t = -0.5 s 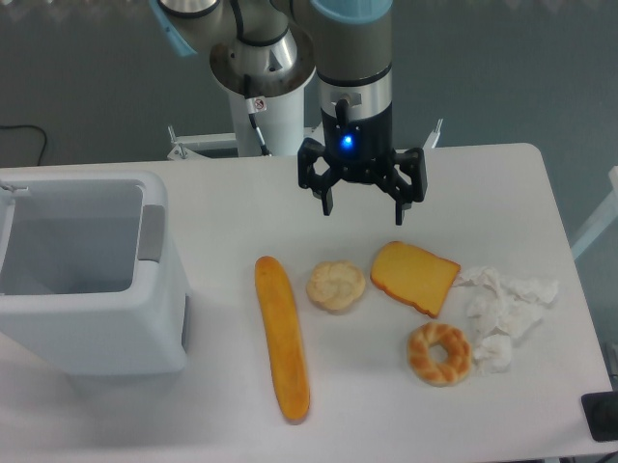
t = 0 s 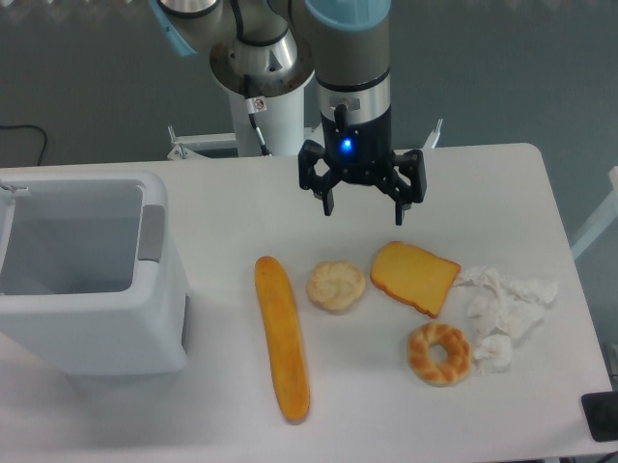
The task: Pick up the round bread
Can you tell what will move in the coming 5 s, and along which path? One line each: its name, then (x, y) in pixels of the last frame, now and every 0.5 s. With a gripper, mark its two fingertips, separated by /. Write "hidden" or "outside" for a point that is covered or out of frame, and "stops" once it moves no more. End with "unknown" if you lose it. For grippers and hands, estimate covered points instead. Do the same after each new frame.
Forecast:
gripper: (395, 222)/(332, 213) (376, 226)/(319, 214) (360, 232)/(308, 218) (354, 262)/(306, 246) (374, 280)/(325, 266) (378, 294)/(328, 280) (375, 301)/(327, 288) (365, 301)/(318, 287) (362, 300)/(315, 285) (367, 299)/(320, 284) (358, 300)/(329, 291)

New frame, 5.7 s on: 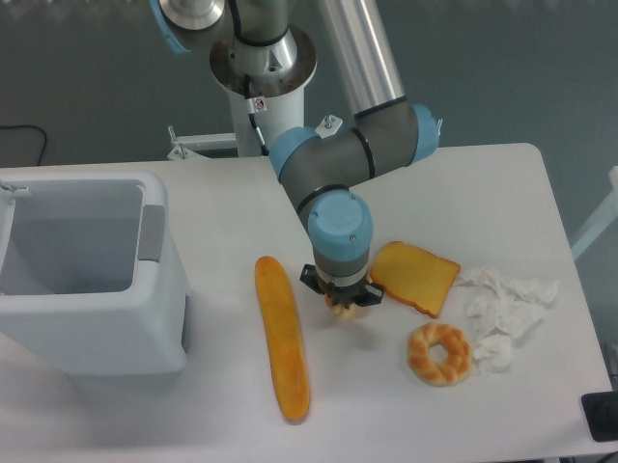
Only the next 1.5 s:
round pale bread roll: (344, 295) (372, 307) (392, 278) (389, 265)
gripper: (349, 299)/(349, 299) (372, 311)/(372, 311) (386, 278)/(386, 278) (379, 266)/(379, 266)

